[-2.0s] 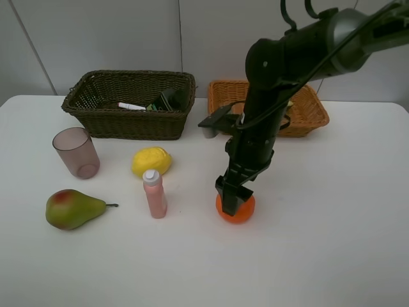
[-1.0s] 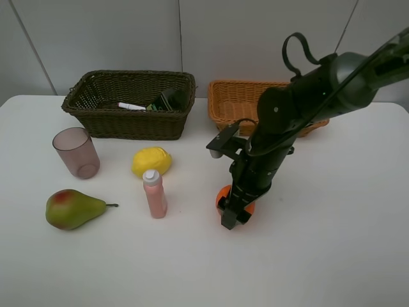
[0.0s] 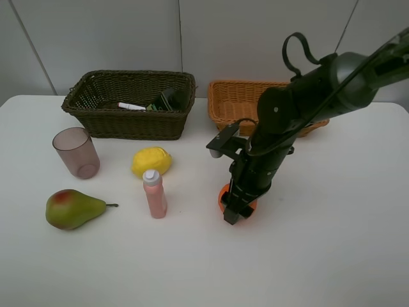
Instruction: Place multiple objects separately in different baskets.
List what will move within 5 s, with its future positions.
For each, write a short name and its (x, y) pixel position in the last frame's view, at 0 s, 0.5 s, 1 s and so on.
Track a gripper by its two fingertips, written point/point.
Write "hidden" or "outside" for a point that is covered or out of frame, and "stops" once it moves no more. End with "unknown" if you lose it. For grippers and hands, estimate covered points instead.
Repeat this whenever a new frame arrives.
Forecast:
orange fruit: (238, 200) (237, 195) (232, 155) (234, 92) (248, 79) (247, 87) (240, 96) (233, 104) stops
right gripper: (231, 224)/(243, 200) (229, 219)/(243, 195) (224, 181)/(239, 156) (224, 117)/(242, 96) (235, 97)/(258, 86) (237, 99)/(259, 91) (235, 102)/(254, 94) (233, 104)/(249, 97) (233, 108)/(255, 99) (235, 113)/(267, 100) (241, 102)/(281, 91)

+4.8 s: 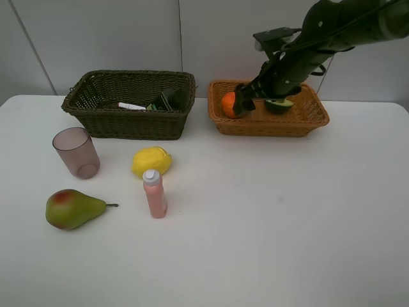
right gripper: (237, 114)/(274, 99) (244, 89)/(288, 83) (257, 81)/(307, 84) (213, 93)/(268, 93) (180, 111)/(238, 107) (164, 138)/(220, 131) (148, 165)/(201, 155) (135, 189)/(187, 176) (131, 203)/(182, 189) (135, 205)/(177, 193) (145, 202)/(169, 195)

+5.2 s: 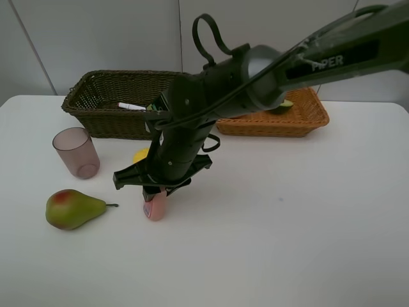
pink bottle with white cap: (156, 198) (156, 195) (149, 151) (135, 89) (140, 62) (139, 70) (137, 76) (144, 101) (150, 105) stops
right gripper: (147, 201)/(167, 196) (146, 199)/(167, 193) (140, 157)/(161, 152) (126, 94)/(147, 90) (135, 66)/(153, 63) (134, 76)/(149, 73) (132, 84)/(146, 81) (131, 89)/(156, 81) (130, 94)/(165, 85) (141, 90)/(183, 76) (177, 61)/(222, 37)

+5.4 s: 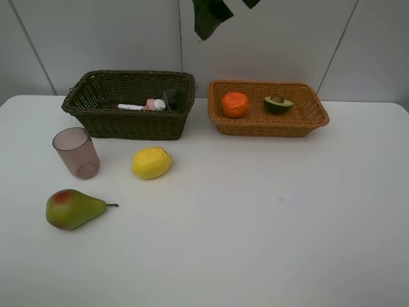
right gripper: (203, 40)/(251, 8) (272, 91)/(312, 75) (340, 141)/(374, 142) (378, 169)/(408, 179) outside outside outside outside outside outside outside

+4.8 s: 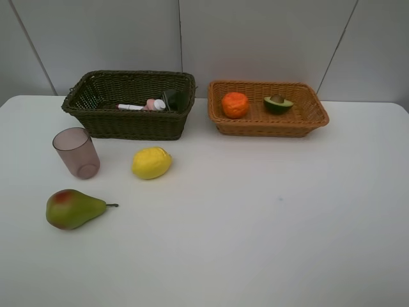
translucent mauve cup: (77, 153) (77, 153) (77, 153) (77, 153) (77, 153) (77, 152) (79, 150) (71, 146) (58, 140) (53, 118) (61, 68)
left gripper: outside outside (36, 110)/(5, 104) (64, 129)/(18, 121) (74, 142)/(33, 134) (81, 151)/(47, 144) (73, 148)/(60, 145) (61, 142)/(56, 141) (48, 134)/(42, 133) (41, 111)/(36, 110) (48, 60)/(42, 59)

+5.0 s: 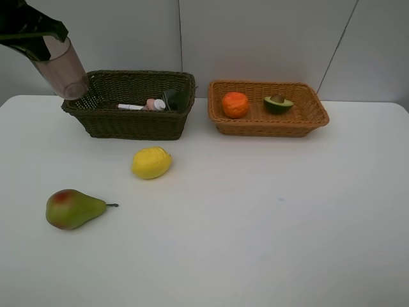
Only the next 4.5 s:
translucent mauve cup: (61, 68) (82, 66) (96, 80) (103, 89) (108, 91) (111, 91) (111, 91) (111, 91) (111, 91) hidden
left gripper: (48, 60)/(42, 59) (71, 60)/(67, 58) (87, 75)/(83, 73) (96, 82)/(92, 81) (103, 85)/(86, 80) (104, 81)/(73, 72) (96, 72)/(59, 61) (113, 88)/(80, 76) (140, 121)/(117, 106) (141, 152)/(128, 133)

